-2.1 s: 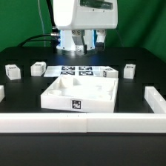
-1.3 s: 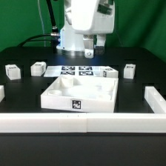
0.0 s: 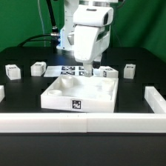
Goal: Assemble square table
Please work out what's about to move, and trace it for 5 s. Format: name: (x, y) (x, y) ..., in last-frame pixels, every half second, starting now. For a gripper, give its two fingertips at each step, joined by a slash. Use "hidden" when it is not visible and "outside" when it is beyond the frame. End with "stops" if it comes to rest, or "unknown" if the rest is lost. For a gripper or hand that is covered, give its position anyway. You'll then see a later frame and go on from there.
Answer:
white square tabletop: (81, 94) (81, 94) (81, 94) (80, 95) (80, 95) (89, 96) (101, 97) (107, 99) (118, 101) stops
gripper: (89, 75)/(95, 68) (87, 80)/(91, 73) (85, 89)/(89, 80) (86, 86)/(88, 83) (87, 84)/(87, 84) (88, 85)/(88, 84) (98, 87)/(98, 86) (103, 89)/(103, 89) (112, 93)/(111, 92) (112, 94)/(110, 90) (113, 97)/(110, 88)

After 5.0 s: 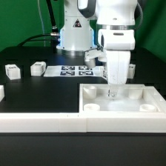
gripper: (113, 97)/(110, 88) (115, 90)/(113, 83) (126, 68)/(130, 64) (128, 66)/(142, 63) (126, 68)/(147, 65) (119, 64)/(143, 63) (119, 61)/(142, 62) (117, 62)/(141, 62) (118, 60)/(141, 61) (124, 65)/(145, 66) (123, 68)/(144, 70)

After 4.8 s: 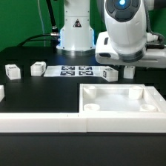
white table leg: (129, 71) (129, 71) (132, 71) (134, 71) (129, 58) (127, 45) (131, 43) (144, 43) (150, 47) (150, 54) (149, 63)
gripper: (123, 68)/(144, 70) (124, 70)/(145, 72) (129, 70)/(141, 71) (130, 70)/(140, 71) (121, 49)/(131, 49) (121, 47)/(132, 47) (125, 39)/(138, 38) (128, 38)/(142, 36) (144, 36)/(158, 34) (139, 46)/(153, 46) (140, 52)/(154, 51)

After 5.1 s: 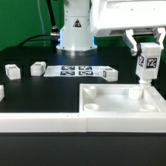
white table leg: (148, 64) (150, 73) (151, 82) (152, 88) (150, 91) (150, 91) (150, 91) (150, 91) (150, 91) (150, 91) (152, 90)
gripper: (141, 55)/(155, 54) (140, 66)/(154, 65) (142, 73)/(156, 71) (143, 80)/(157, 79) (142, 82)/(157, 80) (134, 82)/(165, 80) (133, 82)/(164, 79) (135, 83)/outside (136, 82)/outside (141, 83)/outside (147, 82)/(164, 81)

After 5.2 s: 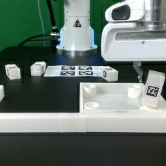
white table leg: (153, 90) (149, 89) (150, 92) (150, 92) (150, 92) (149, 91) (149, 92) (149, 93) (151, 93) stops
gripper: (147, 82)/(164, 82) (151, 82)/(161, 85) (146, 82)/(165, 87) (141, 82)/outside (132, 86)/(164, 83) (138, 86)/(159, 84) (141, 86)/(156, 86) (143, 85)/(150, 88) (138, 85)/(159, 90) (134, 84)/outside (135, 87)/(165, 84)

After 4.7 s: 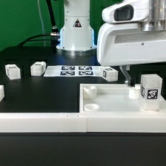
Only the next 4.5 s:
gripper: (134, 86)/outside (139, 86)/(161, 84) (144, 84)/(159, 86) (147, 84)/(156, 88) (147, 84)/(165, 91) (141, 88)/outside (134, 89)/outside (143, 88)/(159, 88) (143, 87)/(158, 89) (145, 86)/(155, 90)

